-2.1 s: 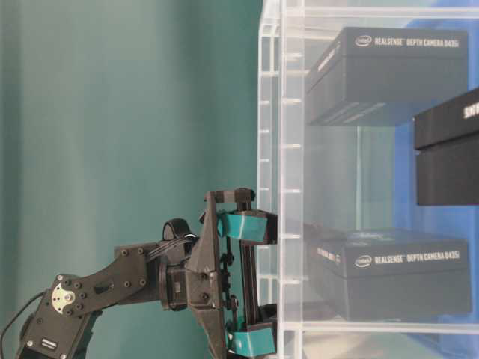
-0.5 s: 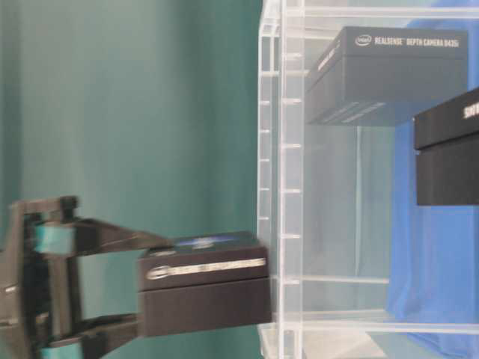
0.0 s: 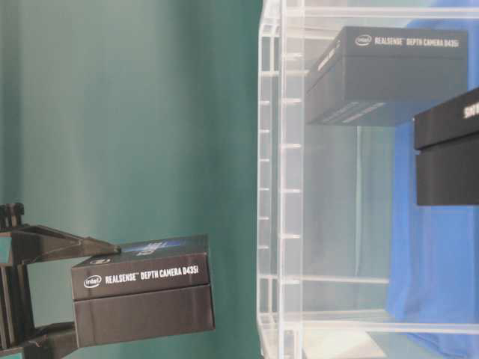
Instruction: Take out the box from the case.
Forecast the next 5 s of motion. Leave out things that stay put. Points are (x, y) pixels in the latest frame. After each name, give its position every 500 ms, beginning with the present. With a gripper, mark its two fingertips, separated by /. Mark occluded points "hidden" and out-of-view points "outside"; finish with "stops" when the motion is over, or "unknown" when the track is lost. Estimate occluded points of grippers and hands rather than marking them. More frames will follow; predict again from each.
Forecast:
black RealSense camera box: (142, 290) (142, 291) (142, 291) (139, 303) (131, 332) (168, 348) (237, 354) (334, 351) (431, 348) (455, 349) (457, 349)
left gripper: (120, 250)/(125, 326) (120, 251)/(125, 327) (120, 251)/(125, 327) (110, 266)/(115, 334) (85, 305)/(91, 352) (116, 335)/(121, 358) (185, 358)/(189, 358) (317, 358)/(319, 358) (448, 358)/(449, 358) (478, 358)/(478, 358) (478, 356)/(476, 358)

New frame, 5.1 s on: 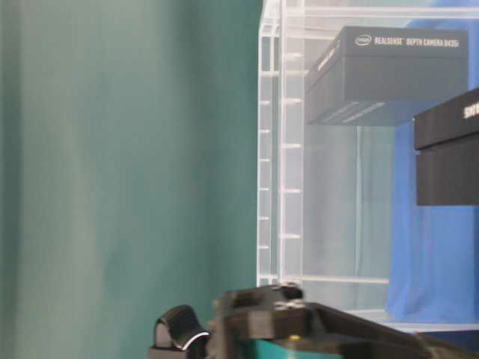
left gripper: (478, 355)/(475, 358) (288, 358)/(284, 358) outside outside outside outside outside outside outside outside outside

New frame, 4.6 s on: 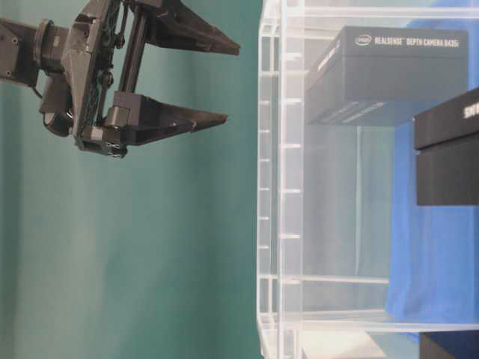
black RealSense camera box: (386, 77) (386, 77) (386, 77) (386, 77) (386, 77) (386, 77) (387, 75) (387, 74) (381, 72) (326, 67) (260, 61)
right gripper: (227, 118)/(239, 49) (231, 119)/(243, 51) (237, 120)/(248, 52) (248, 119)/(258, 50) (278, 116)/(285, 46) (312, 113)/(319, 44) (325, 112)/(332, 46) (338, 112)/(345, 48) (333, 109)/(340, 46) (276, 104)/(282, 39) (212, 99)/(219, 33)

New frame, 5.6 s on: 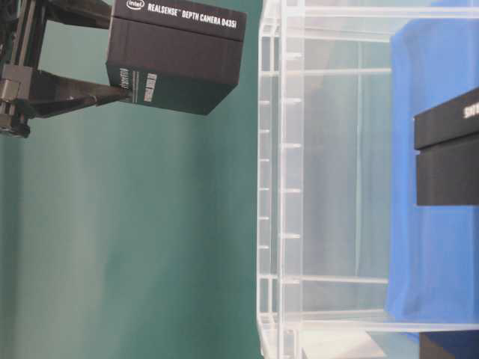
black RealSense camera box: (176, 52) (177, 52) (177, 52) (177, 52) (169, 48) (197, 36) (225, 24) (253, 12) (398, 8) (441, 4) (447, 4)
right gripper: (130, 93)/(141, 25) (131, 93)/(141, 25) (131, 93)/(141, 25) (131, 93)/(141, 25) (120, 91)/(132, 17) (147, 61)/(159, 11) (174, 31)/(188, 6) (201, 1)/(216, 0) (364, 0)/(378, 0) (440, 0)/(451, 0) (442, 0)/(453, 0)

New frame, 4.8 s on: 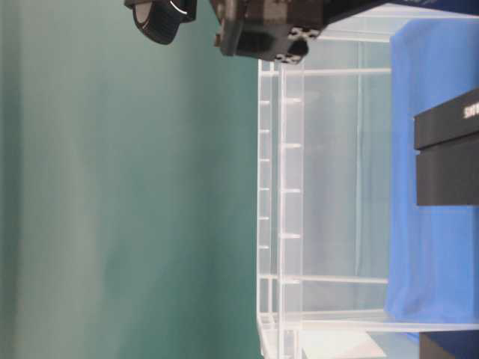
right gripper: (449, 0)/(460, 0) (430, 0)/(441, 0) (419, 0)/(430, 0) outside outside outside outside outside outside outside outside

